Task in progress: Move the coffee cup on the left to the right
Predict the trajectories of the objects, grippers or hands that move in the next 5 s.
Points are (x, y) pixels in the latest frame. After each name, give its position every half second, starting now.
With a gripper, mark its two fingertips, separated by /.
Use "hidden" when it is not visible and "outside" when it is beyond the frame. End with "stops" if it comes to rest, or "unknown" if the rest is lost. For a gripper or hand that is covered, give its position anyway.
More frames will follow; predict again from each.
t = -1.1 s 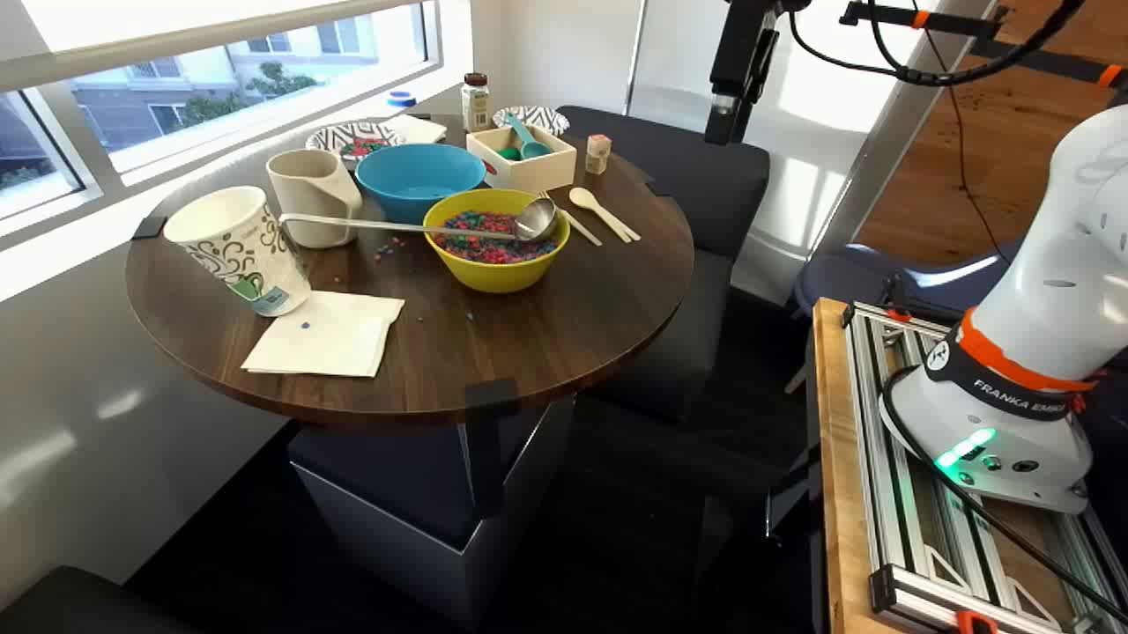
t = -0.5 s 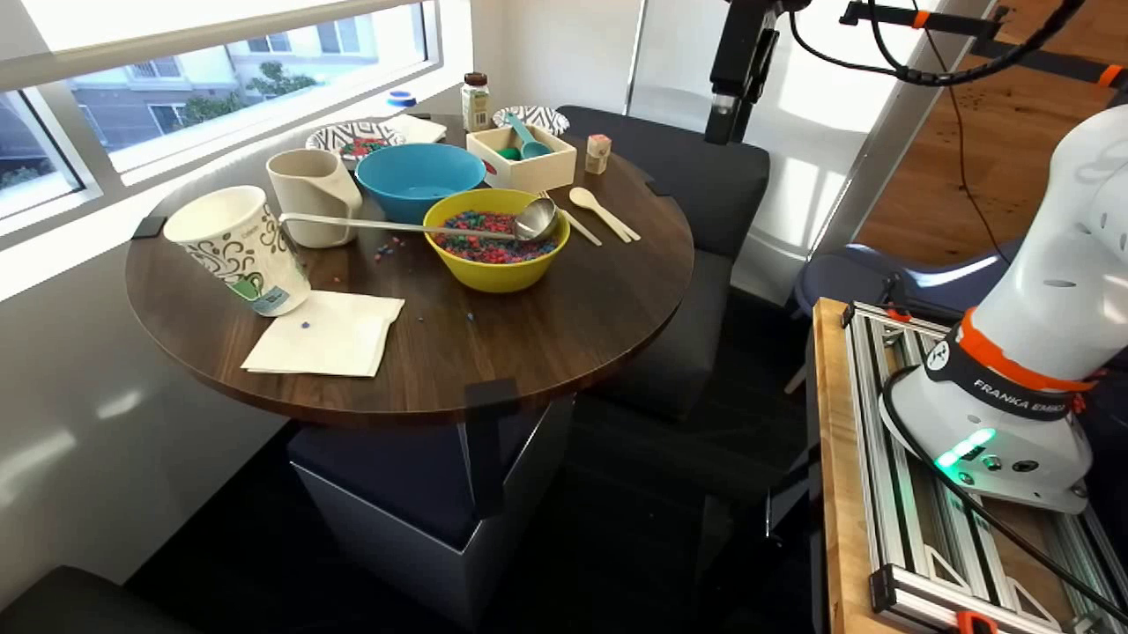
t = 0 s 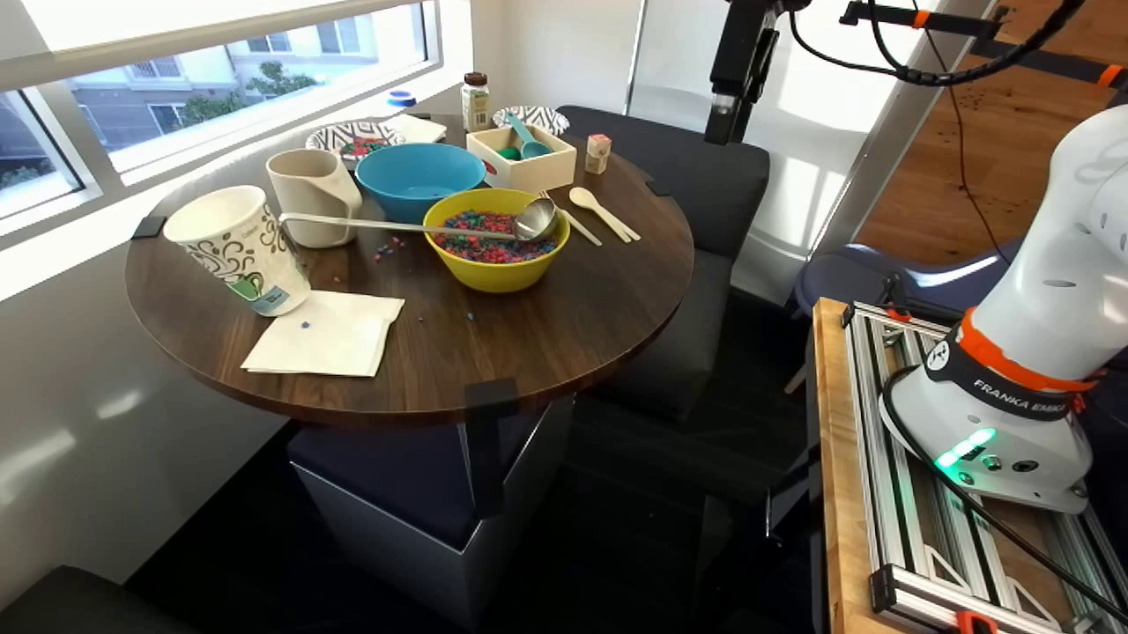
gripper: (729, 142)/(716, 146) (667, 118)/(652, 120) (542, 135)/(509, 140) (453, 152)/(391, 155) (380, 157)/(294, 155) (342, 159)/(248, 154) (341, 157)/(248, 151) (327, 167)/(235, 164) (306, 191)/(222, 192) (280, 210)/(226, 214) (266, 215)/(239, 218)

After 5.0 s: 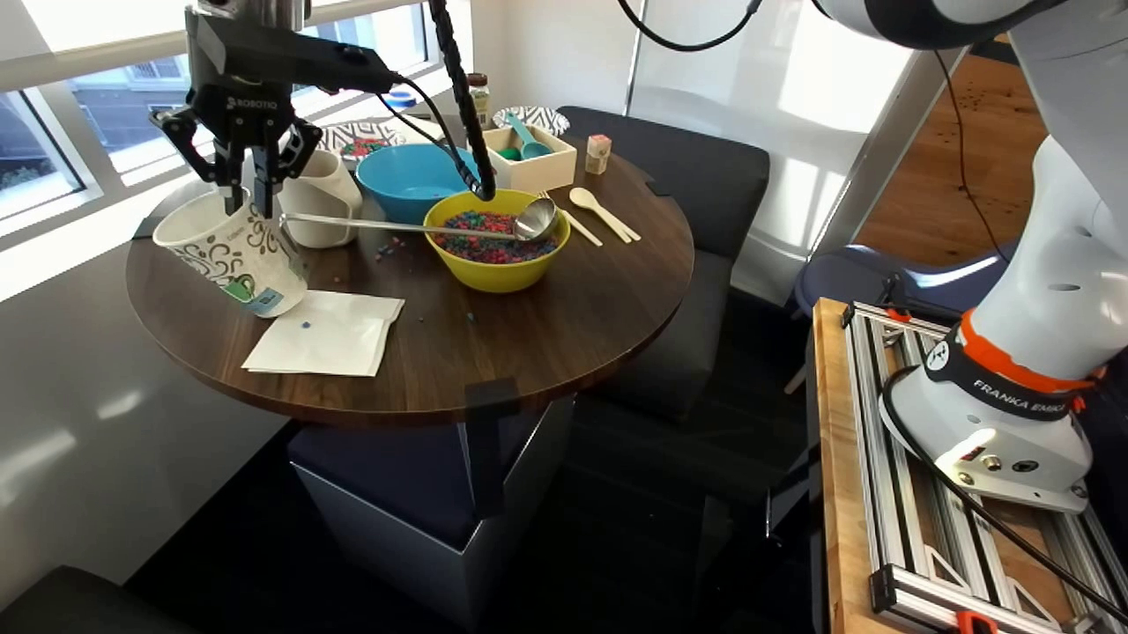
patterned paper coffee cup: (233, 252) (208, 243) (206, 194) (205, 145) (255, 140) (289, 144) (305, 153) stops
gripper: (266, 215)/(239, 218) (250, 208)/(247, 208) (252, 163)/(249, 162) (247, 124)/(243, 123) (295, 123)/(292, 122) (323, 130)/(320, 130) (338, 136)/(331, 135) (351, 119)/(301, 111) (340, 49)/(254, 37) (422, 55)/(359, 68) (462, 33)/(411, 53)

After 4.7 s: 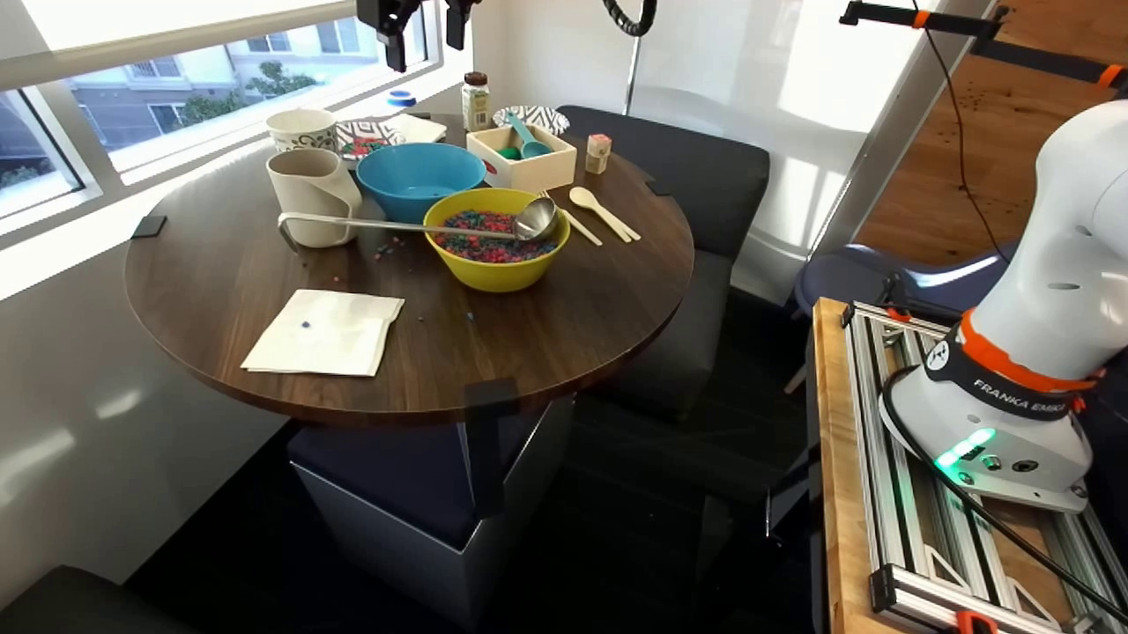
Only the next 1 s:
gripper: (452, 48)/(399, 71) (484, 33)/(436, 51) (555, 51)/(521, 67)

